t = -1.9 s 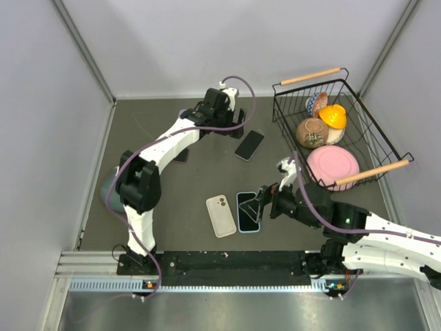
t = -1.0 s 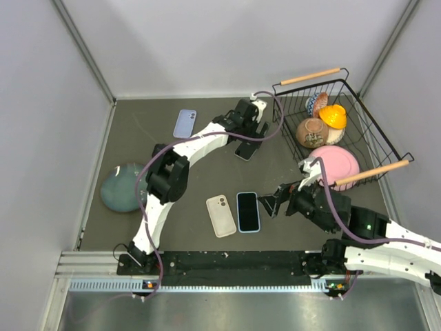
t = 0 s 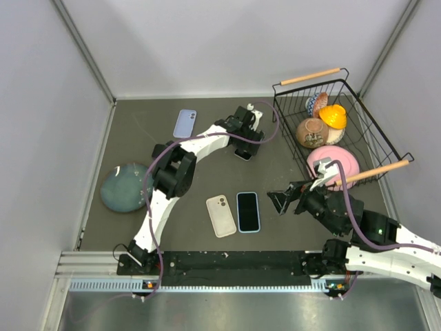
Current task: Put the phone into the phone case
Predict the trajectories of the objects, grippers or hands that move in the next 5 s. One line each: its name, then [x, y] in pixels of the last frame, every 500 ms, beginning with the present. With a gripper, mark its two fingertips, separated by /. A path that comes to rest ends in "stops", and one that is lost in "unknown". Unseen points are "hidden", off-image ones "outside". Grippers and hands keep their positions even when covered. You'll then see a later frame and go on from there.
black phone with silver edge: [249, 146] [249, 146] [248, 146] [231, 165] [217, 171] [219, 174] [220, 175] [222, 176] [221, 168] [220, 153] [219, 146]
robot's left gripper: [238, 144]/[255, 152] [238, 145]/[254, 153] [239, 147]/[252, 154] [221, 166]/[235, 173] [208, 173]/[222, 177] [209, 175]/[222, 180] [209, 179]/[222, 185] [212, 177]/[224, 183] [205, 168]/[221, 174] [203, 161]/[215, 157] [197, 162]/[211, 157]
robot's right gripper: [268, 191]/[289, 183] [268, 191]/[289, 183] [269, 192]/[289, 185] [264, 185]/[285, 181] [250, 169]/[269, 171] [239, 152]/[253, 155] [232, 164]/[243, 169] [230, 163]/[235, 166] [231, 161]/[231, 161] [232, 139]/[232, 139] [235, 136]/[235, 136]

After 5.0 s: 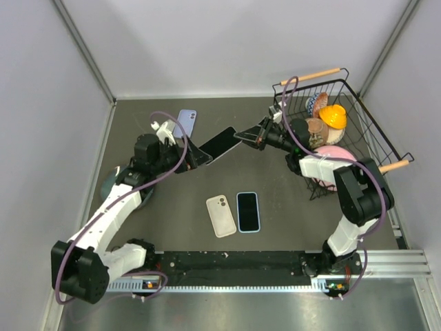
black phone with silver edge: [219, 146] [220, 152] [220, 173] [220, 192] [223, 199] [227, 199] [230, 199] [229, 207] [227, 210] [224, 211] [220, 211]
robot's left gripper: [197, 162]/[211, 157] [207, 161]/[212, 159] [211, 175]/[211, 175] [210, 195]/[210, 195] [212, 200]/[212, 200] [199, 167]/[213, 165] [197, 189]/[197, 189] [200, 208]/[200, 208] [204, 213]/[204, 213] stops
robot's right gripper: [235, 136]/[235, 136] [232, 144]/[232, 144] [232, 158]/[233, 161] [232, 180]/[234, 176] [226, 197]/[226, 197] [232, 209]/[232, 209] [232, 198]/[232, 198] [232, 206]/[232, 206] [228, 213]/[232, 214] [226, 215]/[227, 215] [220, 214]/[220, 215]

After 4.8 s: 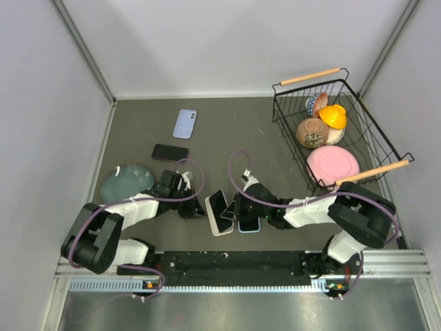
black phone with silver edge: [220, 211] [218, 211] [217, 210] [217, 211] [218, 211] [217, 211] [216, 212] [212, 212] [212, 212] [214, 212] [217, 199]
beige phone case: [219, 215] [218, 213] [218, 212] [218, 212] [218, 212] [217, 212] [216, 212] [213, 212] [214, 212] [214, 212] [218, 199]
robot's left gripper: [207, 215]/[207, 215] [207, 215]/[207, 215] [206, 215]/[206, 215] [197, 203]/[203, 201] [196, 205]/[206, 202] [201, 206]/[207, 203] [203, 205]/[204, 205] [202, 206]/[203, 206] [203, 209]/[203, 209] [203, 209]/[204, 209] [194, 198]/[206, 194]
robot's right gripper: [222, 215]/[223, 215] [218, 215]/[219, 215] [216, 215]/[216, 215] [215, 215]/[223, 215] [216, 210]/[231, 208] [212, 211]/[226, 208] [211, 207]/[223, 208] [209, 204]/[215, 206] [209, 203]/[214, 206] [215, 206]/[215, 206] [220, 198]/[220, 198]

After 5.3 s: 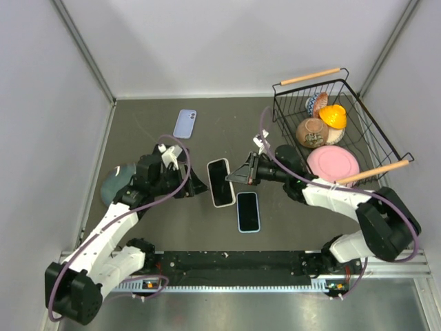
black phone with silver edge: [220, 183] [219, 184] [220, 185] [220, 185] [220, 186] [220, 191] [220, 205] [220, 217] [225, 213] [229, 207] [229, 202]
beige phone case: [221, 183] [219, 184] [220, 185] [220, 185] [220, 186] [220, 191] [220, 205] [220, 217] [225, 213] [229, 207] [229, 202]
robot's left gripper: [197, 190]/[209, 188] [211, 184]/[216, 184] [217, 183]/[217, 183] [217, 181]/[217, 180] [217, 182]/[217, 181] [217, 187]/[218, 187] [216, 207]/[217, 207] [218, 213]/[218, 214] [222, 210]/[223, 211] [227, 203]/[227, 203] [227, 196]/[228, 196]
robot's right gripper: [227, 178]/[227, 178] [227, 180]/[227, 180] [227, 180]/[227, 181] [233, 193]/[233, 194] [232, 196]/[232, 196] [231, 202]/[233, 202] [233, 198]/[240, 192] [229, 201]/[233, 197] [236, 196]/[236, 196] stops

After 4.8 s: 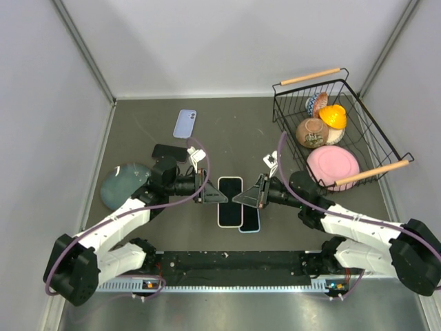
black phone with silver edge: [230, 202] [227, 201] [225, 204] [223, 209] [221, 212] stops
beige phone case: [230, 202] [227, 201] [225, 204] [223, 209] [222, 212] stops
robot's left gripper: [227, 199]/[228, 199] [222, 188]/[226, 188] [219, 185]/[221, 185] [182, 173]/[202, 172] [170, 175]/[192, 173] [168, 175]/[191, 173] [168, 176]/[191, 173] [166, 170]/[188, 165] [162, 134]/[181, 129] [172, 126]/[182, 124] [171, 130]/[178, 129]
robot's right gripper: [234, 198]/[234, 198] [231, 198]/[231, 198] [230, 201]/[230, 201] [227, 205]/[227, 205] [225, 209]/[226, 210] [229, 207]/[233, 208] [225, 203]/[225, 203] [226, 208]/[226, 208] [219, 190]/[234, 188] [225, 190]/[242, 184] [231, 183]/[248, 179]

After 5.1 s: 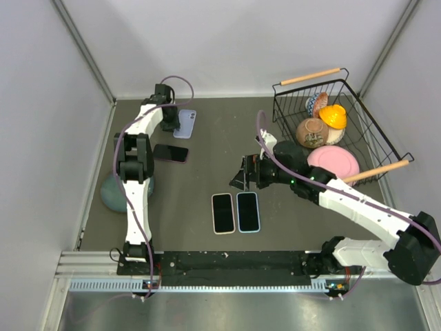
lavender phone case: [185, 123] [200, 132] [213, 145] [218, 161] [220, 166] stops
robot's left gripper: [172, 131]/[177, 130] [184, 138]/[184, 138] [208, 163]/[208, 163] [207, 177]/[217, 174] [184, 153]/[203, 140] [170, 155]/[181, 138] [171, 159]/[179, 141] [170, 163]/[177, 145] [170, 166]/[176, 149] [168, 169]/[175, 152] [169, 166]/[182, 151]
robot's right gripper: [230, 183]/[247, 178] [235, 184]/[251, 180] [242, 189]/[257, 186] [247, 195]/[261, 191] [247, 195]/[262, 191] [247, 196]/[261, 192] [246, 197]/[261, 192] [245, 196]/[261, 192] [245, 195]/[260, 190] stops

